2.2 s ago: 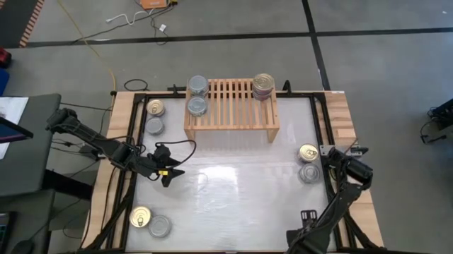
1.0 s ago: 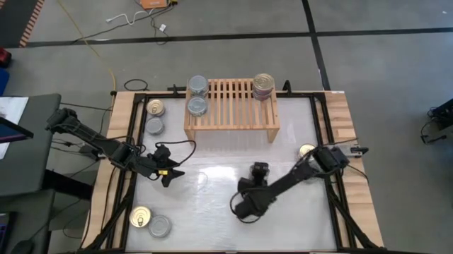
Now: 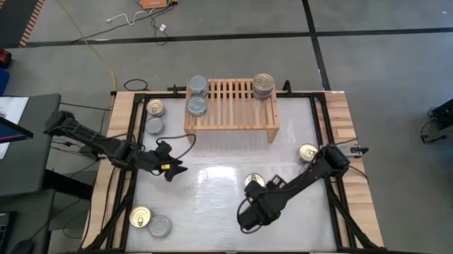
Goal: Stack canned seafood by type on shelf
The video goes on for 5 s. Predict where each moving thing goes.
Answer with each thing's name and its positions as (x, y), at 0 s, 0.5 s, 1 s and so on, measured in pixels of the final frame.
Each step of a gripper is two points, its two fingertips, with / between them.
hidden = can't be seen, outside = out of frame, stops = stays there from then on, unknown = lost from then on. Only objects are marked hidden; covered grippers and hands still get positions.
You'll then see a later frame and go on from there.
robot's left gripper: (183, 163)/(187, 169) (195, 158)/(198, 162) (217, 161)/(222, 165) (230, 171)/(238, 175) (238, 175)/(247, 178) (237, 174)/(245, 177) (237, 176)/(245, 179) (237, 176)/(245, 179) (236, 179)/(245, 182) stops
robot's right gripper: (261, 197)/(270, 188) (277, 217)/(285, 210) (277, 181)/(283, 178) (271, 175)/(275, 174) (268, 177)/(274, 175) (260, 180)/(267, 177) (259, 181)/(263, 179) stops

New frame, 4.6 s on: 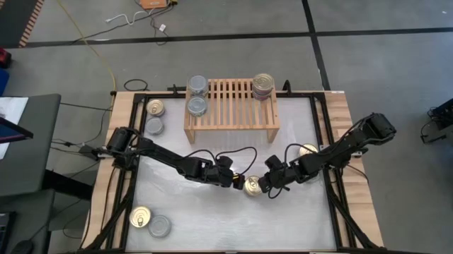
robot's left gripper: (236, 180)/(245, 182) (236, 180)/(245, 182) (240, 181)/(248, 183) (243, 186)/(251, 188) (245, 186)/(253, 187) (246, 184)/(254, 185) (248, 183)/(255, 183) (248, 186)/(255, 185) (246, 185)/(253, 184) (253, 188)/(258, 186) (255, 189)/(260, 186)

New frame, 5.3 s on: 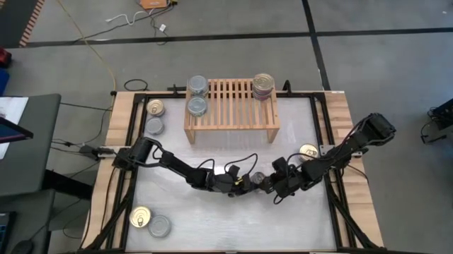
gold-lidded can with purple label: (257, 181) (259, 183) (261, 175) (257, 147) (250, 116) (246, 111) (244, 109) (243, 107) stops
robot's left gripper: (255, 189)/(259, 187) (257, 190)/(261, 188) (257, 186)/(261, 185) (253, 153)/(256, 153) (247, 122)/(250, 121) (242, 116)/(246, 115) (240, 113)/(246, 113) (239, 109)/(244, 109) (238, 108)/(243, 107) (235, 108)/(243, 108) (236, 112)/(245, 112)
robot's right gripper: (266, 179)/(266, 178) (266, 181)/(267, 181) (280, 173)/(280, 173) (282, 170)/(282, 170) (279, 167)/(279, 166) (276, 159)/(276, 159) (275, 155)/(275, 155) (271, 159)/(271, 158) stops

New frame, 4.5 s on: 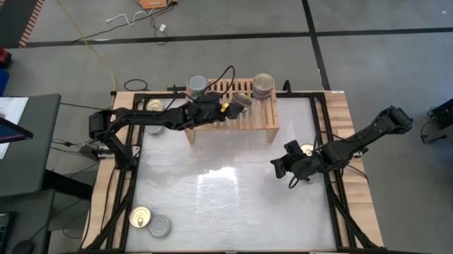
gold-lidded can with purple label: (241, 104) (242, 106) (242, 109) (239, 110) (239, 110) (239, 110) (239, 110) (239, 110) (239, 110) hidden (234, 97)
robot's left gripper: (235, 108)/(243, 108) (236, 112)/(245, 112) (237, 116)/(246, 118) (233, 119)/(244, 124) (236, 125)/(246, 130) (242, 128)/(250, 134) (237, 107)/(247, 116) (239, 100)/(248, 109) (238, 107)/(245, 119) (235, 99)/(243, 111) (236, 89)/(245, 99)

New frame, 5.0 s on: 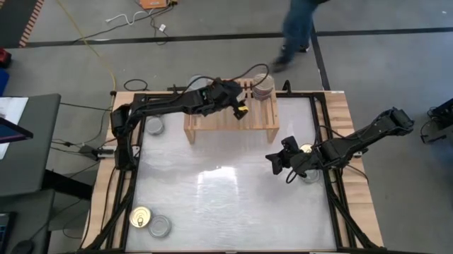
gold-lidded can with purple label: (234, 97) (235, 97) (236, 97) (235, 96) (238, 96) (238, 97) (239, 95) (240, 92) stops
robot's left gripper: (236, 89)/(245, 99) (233, 83)/(242, 93) (219, 82)/(228, 94) (217, 83)/(226, 94) (216, 78)/(227, 88) (225, 95)/(232, 107) (225, 92)/(233, 103) (228, 87)/(236, 98) (229, 84)/(238, 94) (225, 82)/(235, 92) (214, 104)/(225, 113)

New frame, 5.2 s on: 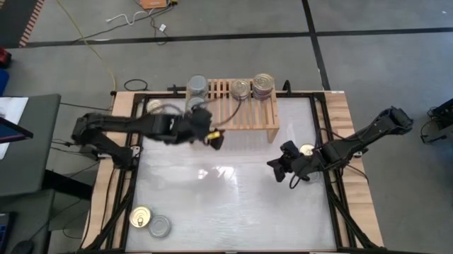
robot's left gripper: (213, 121)/(224, 129) (215, 152)/(224, 160) (216, 154)/(226, 160) (228, 164)/(237, 173) (217, 164)/(223, 172) (209, 163)/(215, 172) stops
robot's right gripper: (267, 163)/(268, 163) (269, 171)/(271, 168) (271, 176)/(274, 169) (273, 180)/(276, 174) (264, 178)/(267, 173) (284, 169)/(289, 165) (295, 160)/(301, 157) (298, 159)/(304, 157) (292, 163)/(296, 161) (282, 164)/(286, 162) (299, 155)/(303, 154)

